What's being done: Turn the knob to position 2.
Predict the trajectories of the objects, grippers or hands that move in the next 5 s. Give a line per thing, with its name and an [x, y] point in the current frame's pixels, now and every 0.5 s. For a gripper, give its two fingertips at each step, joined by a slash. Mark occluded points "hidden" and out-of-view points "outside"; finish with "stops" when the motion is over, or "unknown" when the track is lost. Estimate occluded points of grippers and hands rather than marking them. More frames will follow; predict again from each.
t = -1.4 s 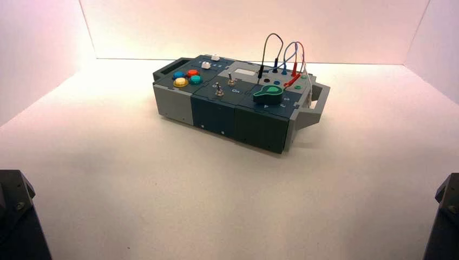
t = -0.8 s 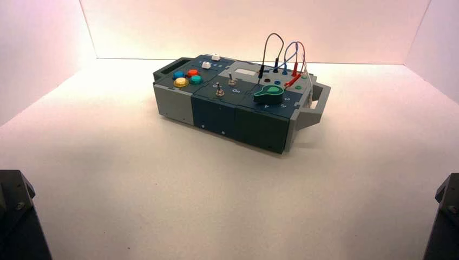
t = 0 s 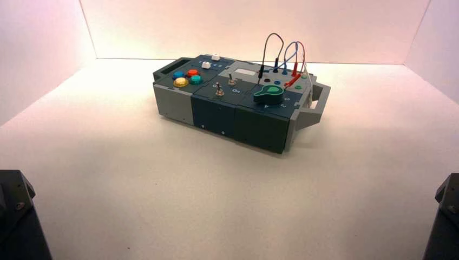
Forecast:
robot's left gripper: outside [109, 5]/[109, 5] [112, 19]/[112, 19] [112, 24]/[112, 25] [116, 28]/[116, 28] [124, 17]/[125, 17] [130, 19]/[130, 20] [131, 21]/[131, 21] stops
robot's right gripper: outside [358, 6]/[358, 6] [345, 26]/[345, 26] [303, 36]/[304, 36] [283, 50]/[283, 50] [270, 57]/[270, 57] [262, 74]/[262, 73] [256, 80]/[256, 80] [257, 83]/[257, 83] [259, 86]/[260, 86] [262, 93]/[262, 93]

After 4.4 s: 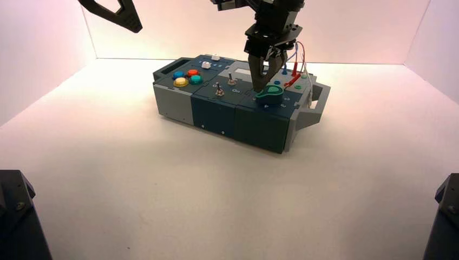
robot's right gripper: [259, 85]/[259, 85] [261, 91]/[261, 91] [267, 98]/[267, 98] [271, 100]/[271, 100] [277, 98]/[277, 98] [281, 96]/[281, 96] [288, 92]/[288, 92] [293, 88]/[293, 88] [295, 87]/[295, 87] [295, 85]/[295, 85] [298, 76]/[298, 76]

